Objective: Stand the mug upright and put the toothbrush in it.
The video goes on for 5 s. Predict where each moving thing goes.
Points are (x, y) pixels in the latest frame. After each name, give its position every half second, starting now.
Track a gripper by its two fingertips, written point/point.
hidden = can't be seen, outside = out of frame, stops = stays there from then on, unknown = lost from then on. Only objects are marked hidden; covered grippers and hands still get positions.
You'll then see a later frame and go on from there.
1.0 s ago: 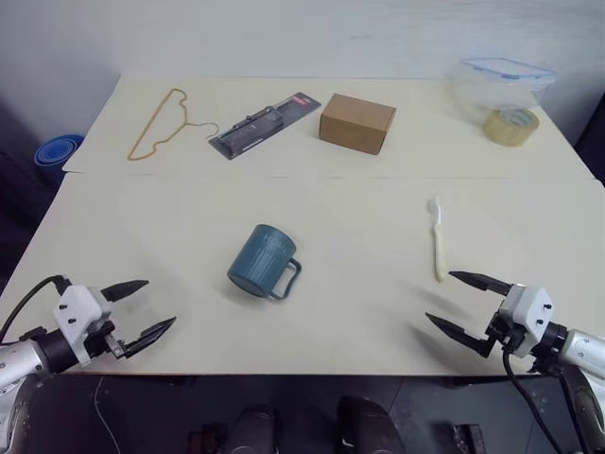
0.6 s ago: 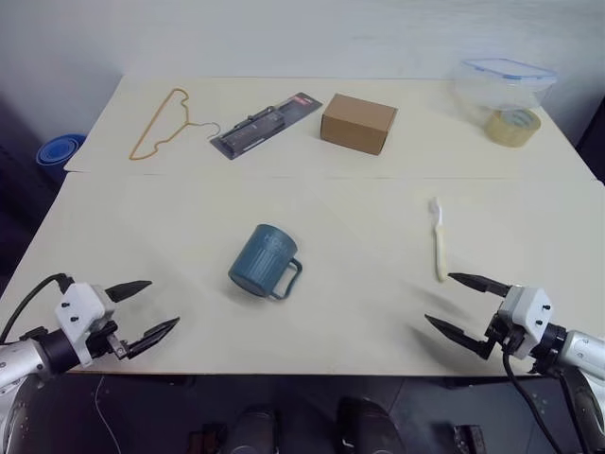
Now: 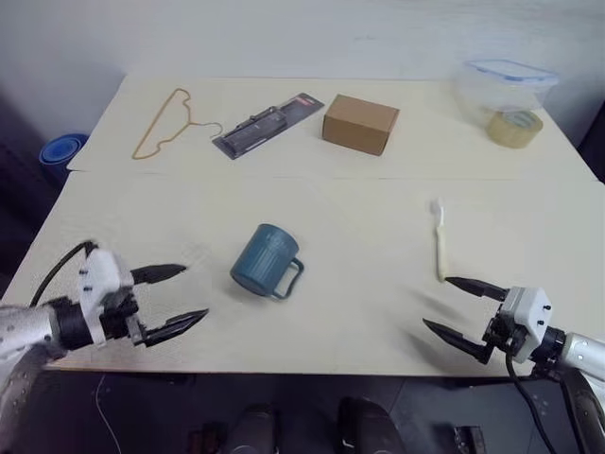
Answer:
blue mug: (264, 261) (264, 261) (241, 248) (235, 252) (234, 253) (225, 246) (215, 236) (214, 235) (207, 231) (224, 221) (258, 205)
left gripper: (187, 268)/(209, 309) (299, 264)/(315, 301) (286, 252)/(301, 288) (277, 277)/(281, 288) (255, 289)/(259, 296) (254, 270)/(266, 296) (245, 270)/(257, 294) (236, 253)/(246, 267) (233, 256)/(243, 268) (252, 246)/(260, 254) (286, 225)/(289, 231)
right gripper: (444, 278)/(423, 319) (441, 271)/(420, 322) (446, 280)/(423, 328) (446, 280)/(421, 326) (440, 282)/(414, 326) (427, 275)/(403, 323) (420, 276)/(396, 324) (413, 281)/(390, 327) (408, 276)/(386, 323) (410, 277)/(388, 323) (414, 277)/(391, 323)

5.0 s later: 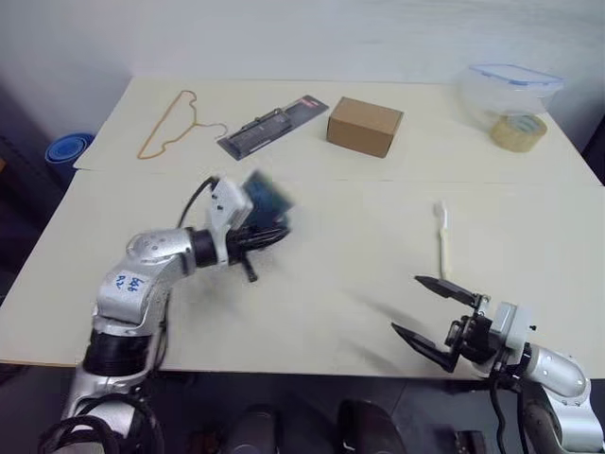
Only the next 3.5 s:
blue mug: (258, 205) (350, 243) (334, 239) stops
white toothbrush: (439, 238) (439, 238) (439, 238) (442, 238) (445, 237) (434, 229) (356, 109) (357, 216)
left gripper: (286, 225)/(289, 231) (370, 269)/(371, 274) (320, 258)/(325, 301) (283, 258)/(291, 304) (246, 258)/(257, 306) (233, 250)/(248, 300) (246, 224)/(265, 268) (231, 230)/(252, 272)
right gripper: (414, 277)/(391, 323) (465, 277)/(433, 320) (469, 269)/(436, 310) (456, 256)/(437, 281) (444, 243)/(437, 253) (428, 227)/(428, 231) (352, 134)/(344, 139) (374, 175)/(354, 217)

